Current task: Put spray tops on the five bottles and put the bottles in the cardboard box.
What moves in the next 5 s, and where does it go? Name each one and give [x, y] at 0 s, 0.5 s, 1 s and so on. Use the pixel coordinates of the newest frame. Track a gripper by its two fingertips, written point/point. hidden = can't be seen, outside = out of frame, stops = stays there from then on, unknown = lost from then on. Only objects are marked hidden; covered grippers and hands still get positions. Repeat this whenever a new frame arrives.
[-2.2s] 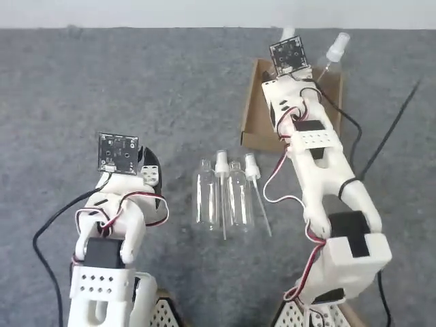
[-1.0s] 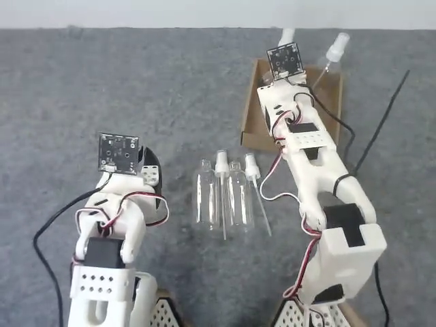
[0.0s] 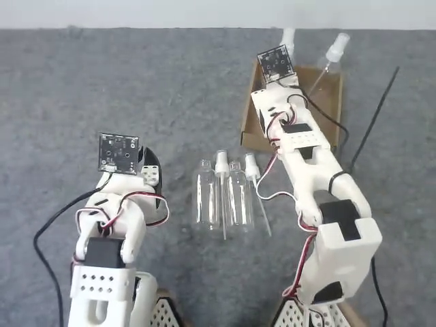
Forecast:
clear plastic bottle: [238, 198] [238, 198] [238, 198] [238, 198] [238, 198] [238, 198] hidden hidden [322, 175] [382, 187] [396, 195]
clear plastic bottle: [206, 196] [206, 196] [206, 196] [206, 196] [206, 196] [206, 196] [199, 198] stops
white spray top with tube: [223, 185] [223, 185] [223, 185] [223, 185] [223, 185] [223, 185] [214, 187] [209, 188] stops
left gripper: [142, 146]/[146, 147] [142, 146]/[146, 147] [143, 147]/[146, 148] [143, 147]/[146, 148] [143, 147]/[146, 148] [143, 147]/[146, 148] [143, 147]/[146, 148] [143, 147]/[146, 148] [154, 147]/[159, 147] [194, 145]/[205, 148] [201, 156]/[219, 160]
right gripper: [258, 87]/[293, 76] [258, 84]/[300, 69] [245, 67]/[292, 50] [233, 132]/[268, 114] [226, 173]/[256, 156] [222, 199]/[253, 185] [218, 201]/[246, 190] [234, 195]/[260, 185] [312, 179]/[338, 170] [368, 194]/[395, 185] [381, 198]/[409, 190]

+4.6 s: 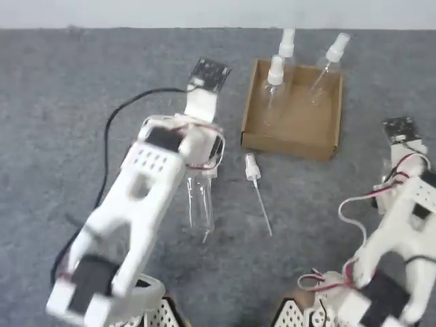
white spray top with tube: [210, 187] [210, 187] [212, 189] [214, 191] [215, 191] [215, 184] [171, 160] [155, 162] [158, 182] [161, 198] [161, 200]
left gripper: [202, 144]/[215, 148] [201, 159]/[220, 163] [206, 162]/[223, 166] [211, 165]/[227, 168] [215, 166]/[229, 169] [215, 160]/[229, 163] [170, 135]/[184, 138] [153, 137]/[167, 139] [156, 156]/[169, 158] [157, 172]/[171, 174] [157, 173]/[171, 176]
right gripper: [376, 198]/[403, 189] [383, 198]/[411, 190] [383, 198]/[411, 190] [383, 198]/[411, 190] [383, 198]/[411, 190] [383, 198]/[411, 190] [383, 198]/[411, 190] [378, 196]/[406, 188] [370, 194]/[399, 185] [365, 190]/[394, 181] [372, 182]/[400, 172]

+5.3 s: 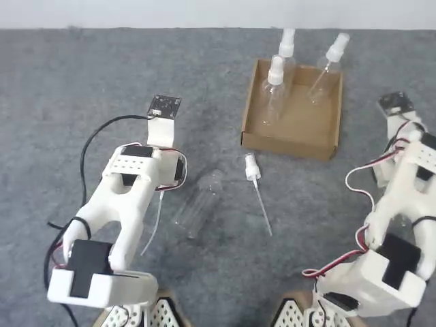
clear plastic bottle: [394, 182] hidden hidden hidden hidden hidden hidden [191, 190] [191, 191] [192, 191] [198, 183]
white spray top with tube: [161, 200] [160, 202] [160, 202] [160, 199] [154, 191] [118, 154] [105, 112] [121, 92] [144, 102] [148, 101] [173, 129]
left gripper: [157, 174]/[171, 176] [157, 176]/[170, 178] [157, 176]/[170, 178] [158, 174]/[171, 176] [150, 164]/[164, 166] [108, 118]/[125, 117] [82, 71]/[101, 66] [90, 52]/[110, 45] [122, 64]/[140, 57] [126, 63]/[144, 56] [154, 95]/[172, 91]
right gripper: [375, 176]/[403, 167] [369, 180]/[396, 170] [367, 179]/[395, 168] [334, 177]/[362, 166] [293, 175]/[320, 163] [226, 177]/[250, 159] [181, 186]/[202, 159] [166, 194]/[186, 162] [166, 194]/[187, 163] [167, 194]/[187, 163] [171, 185]/[193, 155]

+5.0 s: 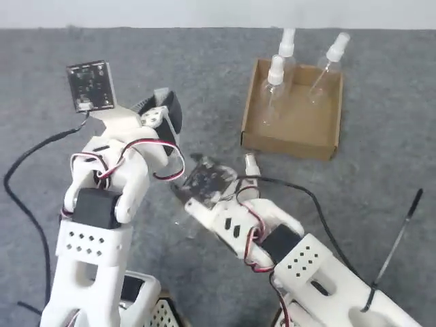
clear plastic bottle: [198, 183] [198, 179] [199, 175] [198, 175] [199, 176] [205, 177] [206, 137] [239, 120] [280, 112] [320, 104] hidden
white spray top with tube: [173, 129] [182, 137] [189, 144] [187, 144] [187, 147] [190, 150] [195, 107] hidden hidden hidden hidden
left gripper: [154, 95]/[172, 91] [157, 100]/[179, 98] [150, 99]/[176, 98] [150, 99]/[175, 103] [166, 108]/[190, 113] [132, 99]/[160, 102] [152, 141]/[187, 147] [156, 150]/[185, 156] [152, 148]/[171, 152] [148, 146]/[157, 147] [147, 147]/[151, 148]
right gripper: [171, 185]/[193, 155] [172, 175]/[194, 147] [173, 167]/[196, 142] [172, 167]/[196, 142] [174, 168]/[198, 143] [178, 171]/[200, 147] [183, 131]/[209, 113] [218, 115]/[246, 101] [261, 107]/[291, 97] [304, 99]/[335, 93] [312, 96]/[343, 93]

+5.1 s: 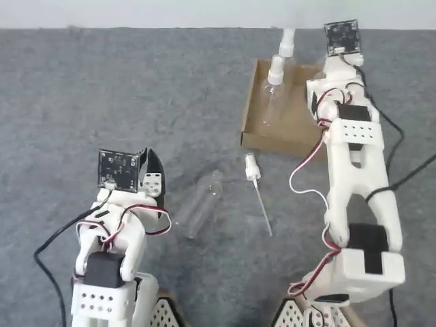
left gripper: [146, 147]/[151, 148] [146, 147]/[151, 148] [146, 147]/[151, 148] [146, 147]/[151, 148] [146, 147]/[150, 148] [146, 147]/[149, 148] [146, 148]/[150, 149] [146, 149]/[150, 150] [133, 149]/[137, 149] [110, 147]/[114, 147] [102, 146]/[106, 146]
right gripper: [312, 95]/[343, 93] [311, 97]/[342, 94] [309, 100]/[339, 98] [309, 101]/[339, 99] [308, 101]/[341, 98] [308, 101]/[344, 98] [307, 102]/[350, 91] [307, 96]/[354, 82] [269, 114]/[313, 100] [200, 173]/[239, 166] [181, 198]/[216, 200]

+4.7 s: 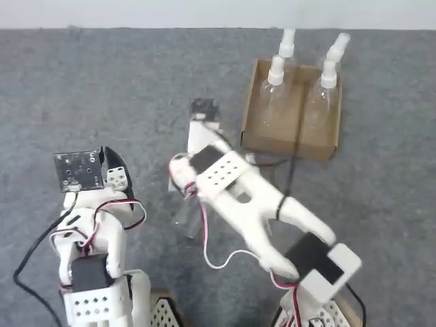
clear plastic bottle: [200, 205] [198, 203] [210, 193] [259, 170] [348, 174] [383, 186] [390, 187] [394, 178] [392, 178] [389, 182] [390, 183]
left gripper: [102, 146]/[106, 146] [102, 146]/[106, 146] [105, 147]/[109, 147] [118, 148]/[122, 148] [124, 148]/[127, 148] [124, 148]/[127, 148] [156, 151]/[160, 152] [211, 156]/[215, 158] [232, 166]/[236, 168] [226, 167]/[230, 169] [217, 168]/[221, 170]
right gripper: [181, 193]/[217, 192] [182, 202]/[215, 205] [197, 192]/[224, 190] [248, 182]/[273, 166] [335, 189]/[362, 173] [369, 205]/[397, 189] [376, 203]/[404, 188] [378, 189]/[407, 178] [376, 189]/[406, 178] [374, 193]/[404, 182] [375, 193]/[404, 183]

